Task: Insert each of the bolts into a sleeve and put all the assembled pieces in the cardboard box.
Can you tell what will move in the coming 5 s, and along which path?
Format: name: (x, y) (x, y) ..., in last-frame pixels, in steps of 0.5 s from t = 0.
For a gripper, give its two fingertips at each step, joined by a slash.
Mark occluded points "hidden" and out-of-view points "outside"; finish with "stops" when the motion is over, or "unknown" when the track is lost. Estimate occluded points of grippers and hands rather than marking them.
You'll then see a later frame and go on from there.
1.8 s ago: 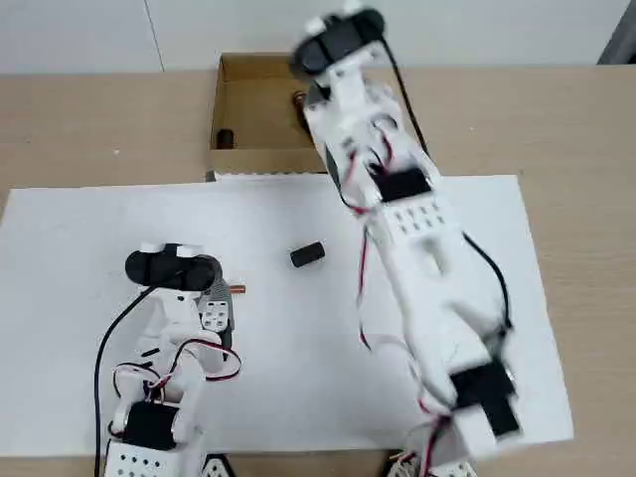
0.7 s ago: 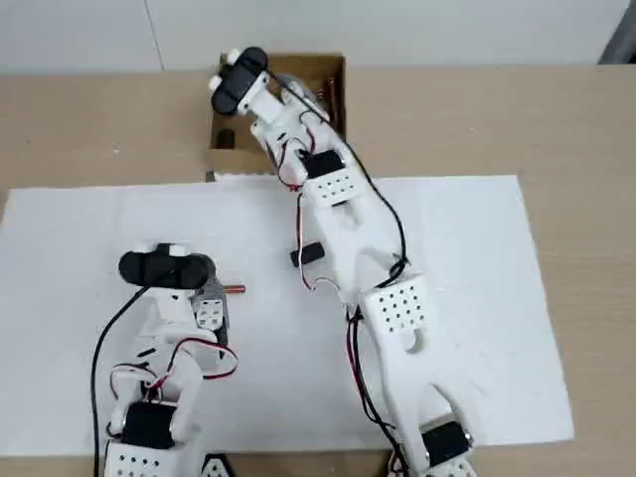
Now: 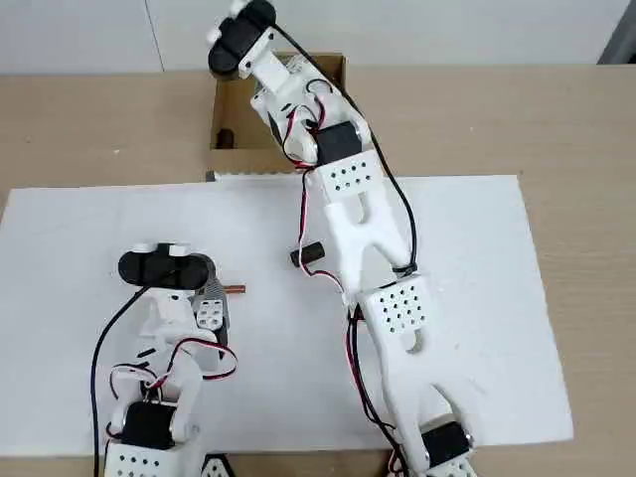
left gripper: (200, 258)/(208, 258) (200, 258)/(208, 258) (200, 258)/(208, 258) (200, 258)/(208, 258) (200, 258)/(208, 258) (200, 258)/(208, 258) (200, 258)/(208, 258) (200, 258)/(208, 258) (200, 258)/(208, 258) (194, 258)/(202, 258) (180, 257)/(188, 257)
right gripper: (275, 106)/(299, 88) (285, 121)/(311, 105) (294, 133)/(323, 120) (308, 187)/(338, 176) (322, 244)/(343, 224) (311, 263)/(320, 235) (307, 266)/(310, 238) (307, 266)/(307, 242) (307, 258)/(310, 240) (337, 250)/(348, 237) (408, 253)/(426, 249)

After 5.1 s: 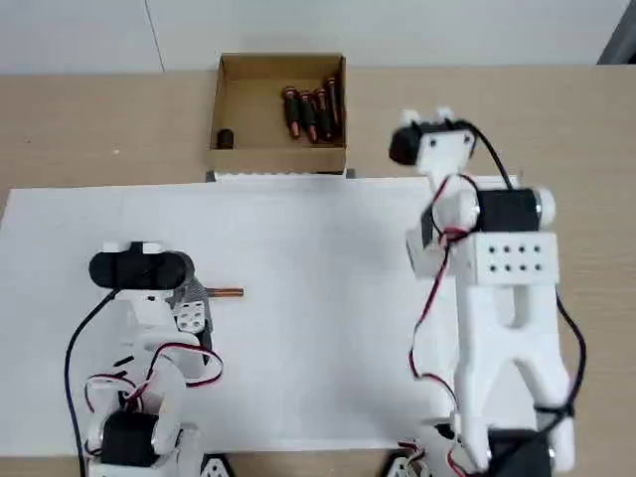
left gripper: (177, 256)/(185, 256) (171, 258)/(182, 256) (168, 269)/(180, 263) (173, 294)/(190, 276) (174, 303)/(201, 274) (176, 306)/(207, 279) (180, 304)/(212, 277) (185, 304)/(213, 281) (186, 301)/(203, 286) (180, 305)/(207, 281) (177, 291)/(203, 268)
right gripper: (422, 253)/(441, 251) (440, 290)/(459, 289) (444, 304)/(463, 304) (454, 307)/(473, 308) (463, 306)/(482, 308) stops

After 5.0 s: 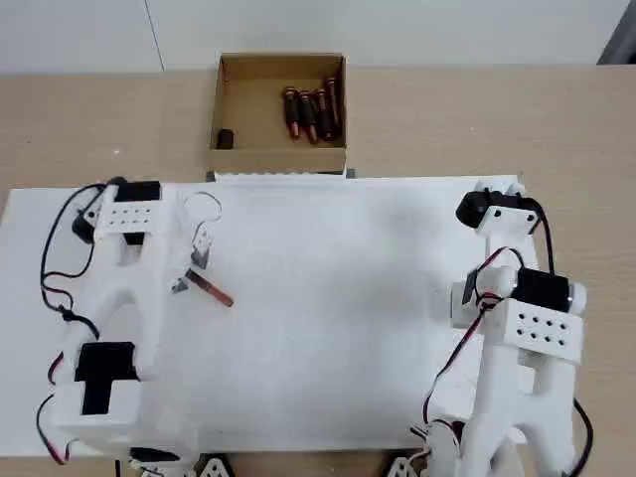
black sleeve: hidden hidden hidden hidden (512, 271) (499, 295) hidden hidden (324, 279) (307, 290) (312, 285)
copper bolt: (207, 286) (205, 288) (201, 288) (232, 241) (218, 221) (217, 195) (216, 203) (218, 220) (226, 235) (256, 246) (273, 254)
left gripper: (177, 291)/(203, 268) (178, 294)/(199, 276) (178, 291)/(193, 278) (212, 235)/(224, 226) (205, 209)/(219, 204) (208, 189)/(222, 188) (208, 199)/(224, 198) (204, 212)/(222, 209) (206, 225)/(226, 218) (234, 234)/(254, 227) (251, 240)/(272, 234)
right gripper: (462, 306)/(481, 308) (462, 306)/(481, 308) (462, 306)/(481, 308) (473, 295)/(492, 297) (495, 279)/(518, 280) (486, 290)/(510, 291) (429, 287)/(451, 283) (366, 283)/(388, 274) (312, 284)/(334, 271) (294, 293)/(316, 278) (299, 288)/(321, 273)

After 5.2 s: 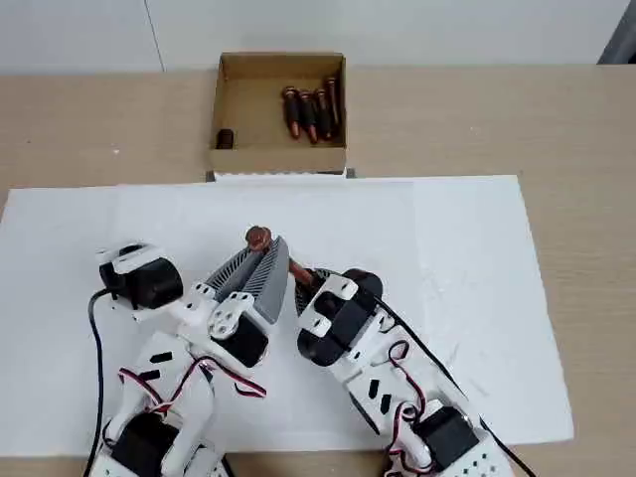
black sleeve: (313, 285) (311, 285) hidden hidden hidden (366, 266) (402, 268) (412, 241) (387, 121) (319, 76) hidden
copper bolt: (281, 258) (288, 263) (308, 283) hidden hidden (369, 260) (403, 262) (413, 235) (388, 118) (320, 76) hidden
left gripper: (258, 243)/(280, 237) (265, 249)/(287, 244) (286, 270)/(308, 266) (280, 252)/(313, 256) (254, 249)/(278, 252) (223, 249)/(233, 249) (219, 266)/(228, 267) stops
right gripper: (300, 288)/(322, 272) (299, 288)/(321, 272) (299, 288)/(321, 272) (299, 288)/(321, 272) (323, 279)/(346, 266) (354, 267)/(377, 258) (390, 265)/(413, 262) (396, 236)/(423, 236) (372, 125)/(399, 123) (308, 81)/(329, 75) (280, 125)/(296, 116)

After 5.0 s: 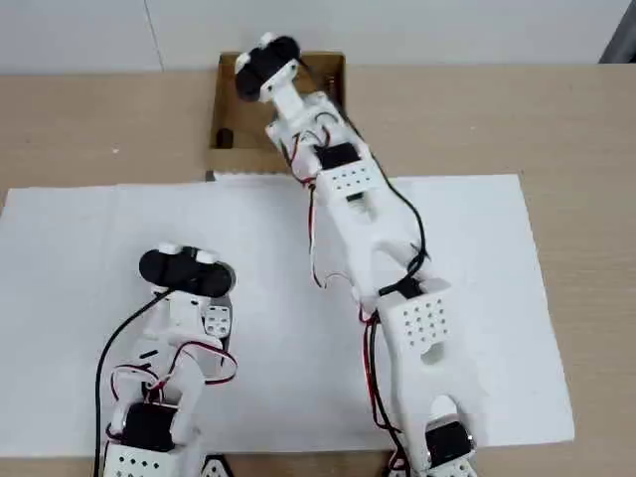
right gripper: (280, 125)/(296, 116) (277, 136)/(293, 126) (275, 134)/(298, 119) (278, 114)/(302, 99) (299, 82)/(328, 70) (458, 98)/(499, 100) (498, 200)/(532, 211) (472, 233)/(497, 239) (446, 267)/(462, 267) (435, 280)/(448, 278) (435, 280)/(447, 278)

